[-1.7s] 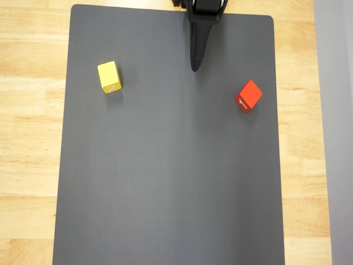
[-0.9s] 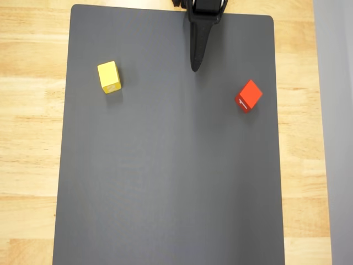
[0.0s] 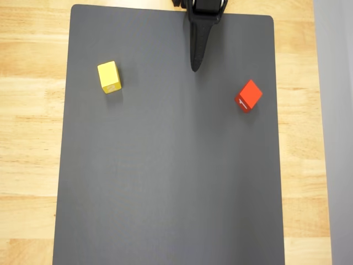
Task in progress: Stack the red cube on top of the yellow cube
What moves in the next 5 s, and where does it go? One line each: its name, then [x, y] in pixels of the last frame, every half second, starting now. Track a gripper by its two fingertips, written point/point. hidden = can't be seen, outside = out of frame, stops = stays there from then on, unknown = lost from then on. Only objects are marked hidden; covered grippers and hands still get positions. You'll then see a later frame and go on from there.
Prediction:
black gripper: [195, 71]/[194, 69] [195, 71]/[194, 69] [195, 71]/[194, 69] [195, 71]/[194, 69] [195, 71]/[194, 69] [195, 71]/[194, 69] [195, 71]/[194, 69] [195, 71]/[194, 69] [195, 72]/[194, 69] [196, 78]/[194, 71] [215, 84]/[204, 72]

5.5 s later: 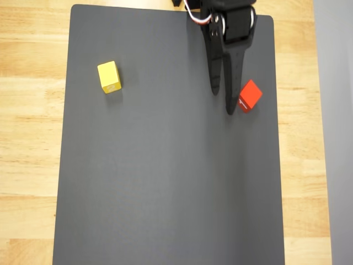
red cube: [249, 96] [249, 96] [249, 96] [249, 96] [249, 96] [249, 96] [246, 92] [240, 89] [224, 94] [208, 99] [174, 86]
black gripper: [230, 114]/[215, 94] [248, 110]/[231, 90] [257, 105]/[238, 86] [251, 103]/[234, 84] [249, 107]/[231, 85] [254, 109]/[233, 86] [253, 105]/[234, 85] [246, 101]/[230, 84] [229, 107]/[216, 89] [212, 112]/[201, 94] [174, 97]/[170, 82]

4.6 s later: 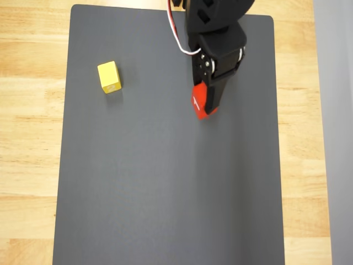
red cube: [205, 100] [166, 82] [127, 63] [103, 55] [106, 51] [106, 55] [103, 61] [103, 67] [99, 69] stops
black gripper: [208, 113]/[199, 95] [165, 93]/[163, 79] [122, 74]/[127, 62] [95, 63]/[105, 54] [97, 60]/[108, 49] [96, 64]/[108, 52] [93, 71]/[106, 56] [95, 78]/[107, 61] [90, 81]/[103, 62] [92, 87]/[105, 62] [115, 90]/[124, 64]

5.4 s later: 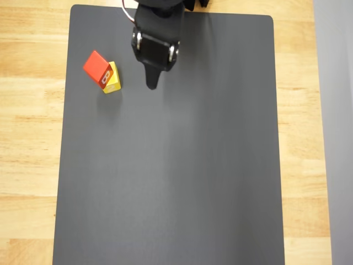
black gripper: [152, 89]/[154, 66] [183, 83]/[182, 70] [191, 60]/[190, 57] [190, 61]/[189, 58] [191, 61]/[190, 59] [192, 61]/[191, 59] [193, 61]/[191, 59] [192, 61]/[190, 59] [187, 60]/[186, 58] stops

